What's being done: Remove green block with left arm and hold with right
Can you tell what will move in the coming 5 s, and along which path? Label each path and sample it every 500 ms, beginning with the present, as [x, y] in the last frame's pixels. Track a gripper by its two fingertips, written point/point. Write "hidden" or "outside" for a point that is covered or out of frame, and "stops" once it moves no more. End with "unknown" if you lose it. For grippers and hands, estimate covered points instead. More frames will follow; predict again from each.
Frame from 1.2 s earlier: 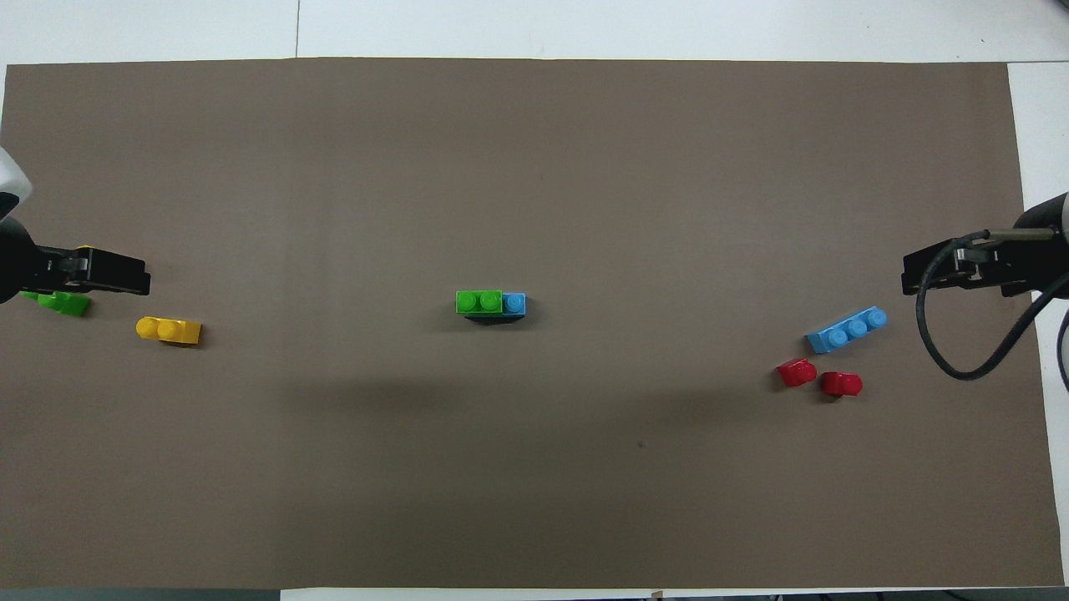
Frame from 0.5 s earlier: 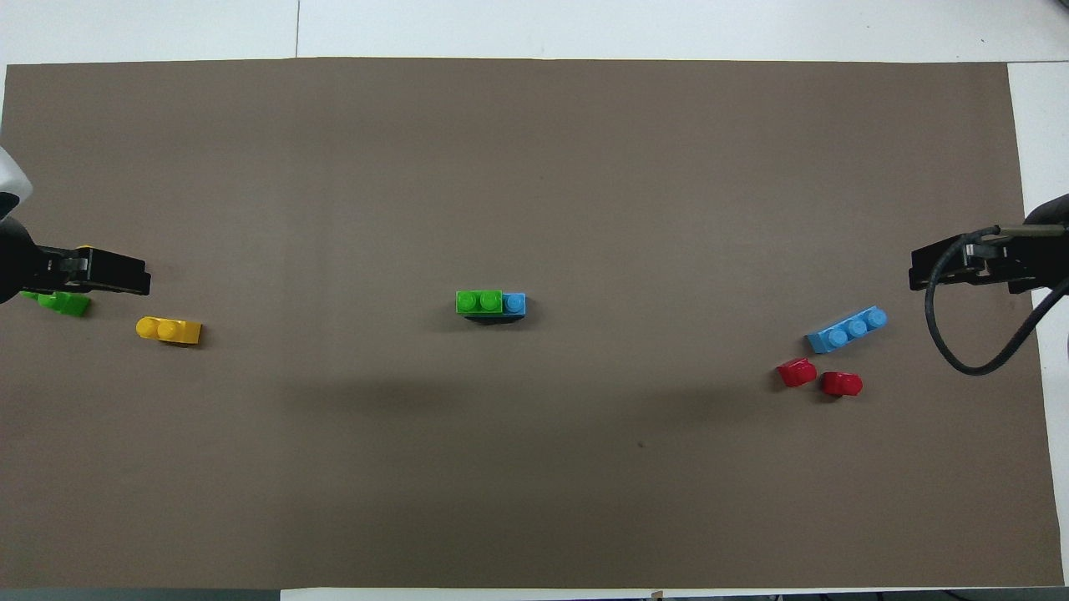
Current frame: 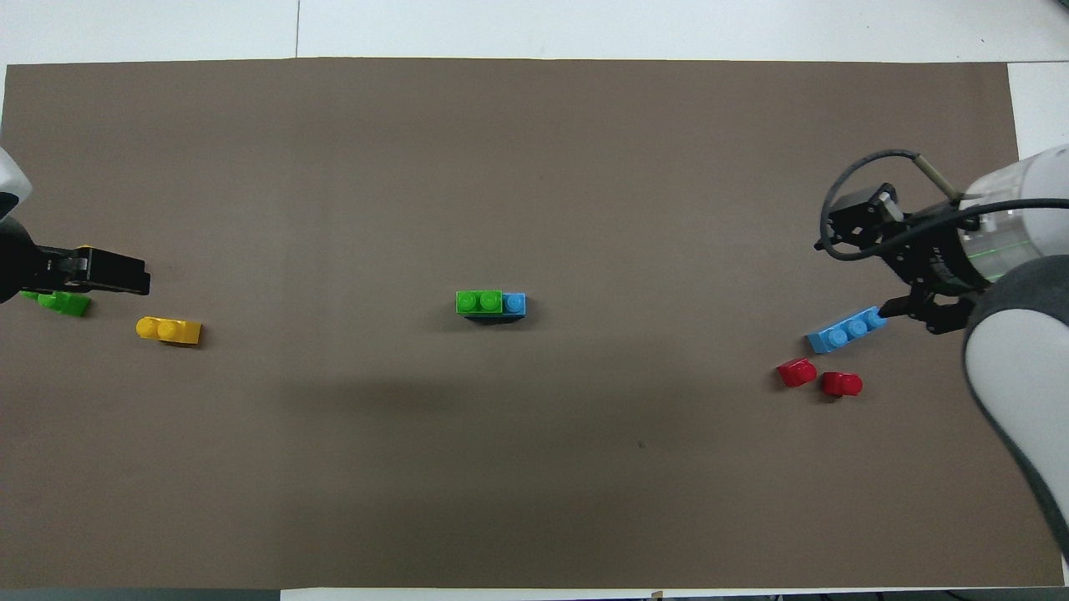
green block: [479, 302] [479, 302] [479, 302] [479, 302] [479, 302] [479, 304] [479, 311] [479, 311] [479, 311] [465, 307] [428, 299]
robot's left gripper: [139, 282]/[48, 282] [153, 271]/[65, 293] [239, 256]/[178, 320] [335, 268]/[318, 346] [404, 286]/[404, 359] [443, 283]/[451, 350] [452, 277]/[463, 341] [462, 288]/[473, 350] [464, 291]/[471, 342] [467, 301]/[470, 323] [449, 292]/[452, 316]
robot's right gripper: [884, 306]/[824, 245] [691, 305]/[671, 232] [601, 315]/[594, 247] [537, 333]/[533, 274] [526, 337]/[523, 279] [516, 331]/[514, 293] [515, 321]/[514, 300] stops

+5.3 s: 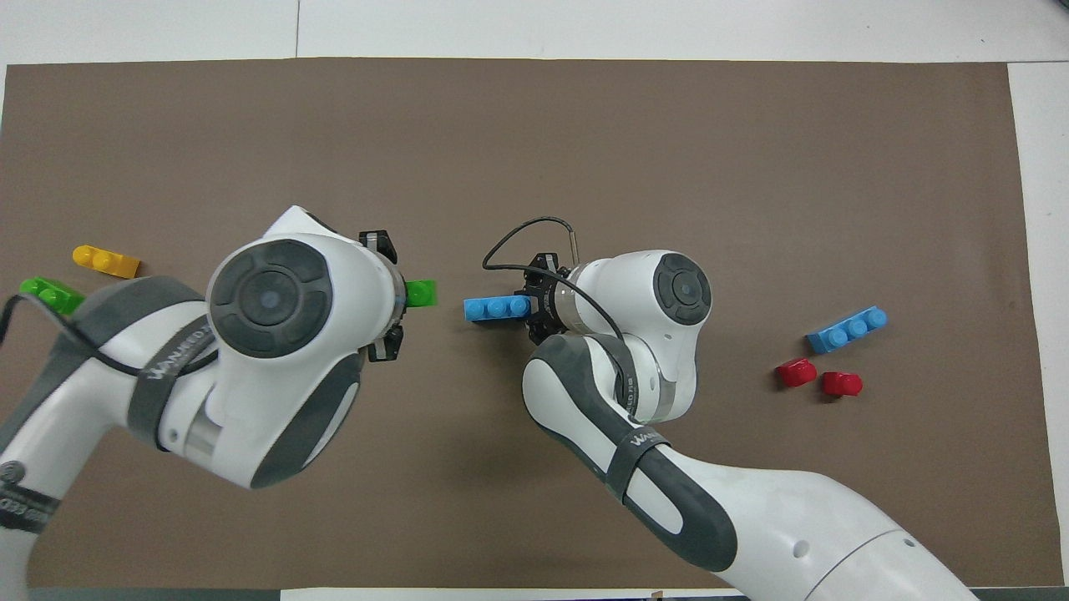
green block: [406, 294] [249, 280] [188, 281] [181, 262] [193, 251] stops
long blue block: [498, 307] [711, 269] [778, 272] stops
robot's left gripper: [381, 277]/[383, 303] [232, 257]/[227, 284] [174, 262]/[162, 285] [175, 243]/[165, 264] [189, 231]/[178, 249] [193, 226]/[178, 250] [189, 195]/[144, 238] [164, 214]/[95, 242] [134, 269]/[47, 282] [125, 289]/[34, 296] [131, 286]/[43, 294]
robot's right gripper: [526, 314]/[524, 293] [730, 270]/[722, 247] [804, 280]/[796, 260] [795, 282]/[787, 259] [830, 282]/[805, 226] [956, 266]/[892, 223] [1016, 269]/[926, 254] [1034, 270]/[939, 265] stops

